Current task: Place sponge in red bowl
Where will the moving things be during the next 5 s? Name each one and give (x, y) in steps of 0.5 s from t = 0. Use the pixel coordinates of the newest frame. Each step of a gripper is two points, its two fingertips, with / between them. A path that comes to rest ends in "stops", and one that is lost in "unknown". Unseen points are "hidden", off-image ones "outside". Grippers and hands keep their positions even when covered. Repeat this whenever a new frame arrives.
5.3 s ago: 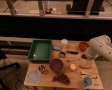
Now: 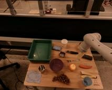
robot's right gripper: (78, 58)/(78, 48) (77, 57)/(77, 47) (76, 56)/(77, 46) (76, 56)/(77, 46) (75, 56)/(77, 46) (76, 56)/(77, 46) (76, 56)/(77, 47) (76, 56)/(78, 47) (75, 56)/(76, 47) (67, 53)/(68, 44) (63, 52)/(63, 42)

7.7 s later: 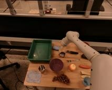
robot's right gripper: (59, 51)/(59, 42) (60, 51)/(59, 42) (59, 51)/(59, 42) (58, 52)/(58, 43) (58, 52)/(58, 44) (58, 52)/(58, 43) (56, 51)/(56, 43) (54, 52)/(52, 43) (56, 52)/(53, 44) (58, 50)/(55, 42) (57, 51)/(54, 43)

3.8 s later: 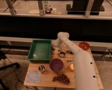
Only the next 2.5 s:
robot's right gripper: (55, 52)/(52, 44) (58, 51)/(55, 43) (58, 50)/(55, 42) (57, 51)/(54, 43) (59, 52)/(55, 44) (58, 51)/(56, 43)

